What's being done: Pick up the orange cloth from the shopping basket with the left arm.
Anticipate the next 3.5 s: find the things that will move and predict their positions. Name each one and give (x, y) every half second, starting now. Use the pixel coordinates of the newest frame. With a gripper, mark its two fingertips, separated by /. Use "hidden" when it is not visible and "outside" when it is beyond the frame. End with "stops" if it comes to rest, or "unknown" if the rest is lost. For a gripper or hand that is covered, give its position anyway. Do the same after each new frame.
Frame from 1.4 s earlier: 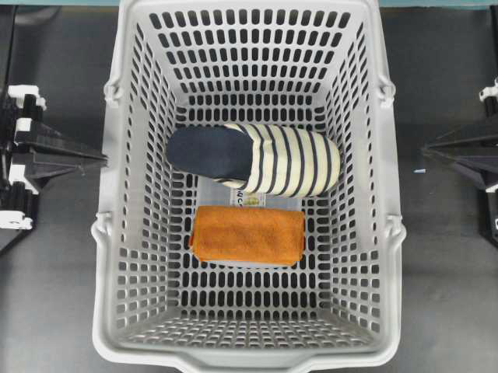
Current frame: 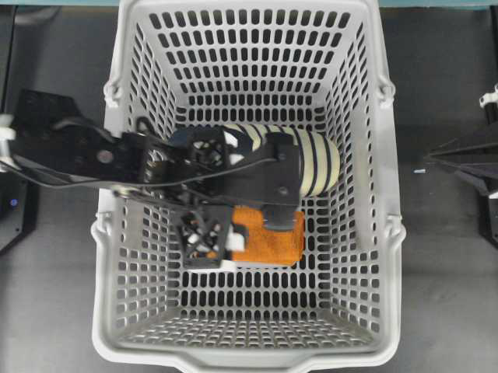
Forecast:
orange cloth: (247, 235) (246, 236) (244, 236) (246, 226) (250, 205) (251, 193) stops
left gripper: (221, 162)/(219, 233) (225, 182)/(223, 237) (229, 203)/(226, 241) (230, 204)/(228, 226) (228, 181)/(227, 194) (228, 169)/(227, 183) stops
right gripper: (425, 153)/(425, 158) (425, 155)/(425, 160) (426, 157)/(426, 162) (431, 157)/(431, 162) (440, 154)/(440, 159) stops

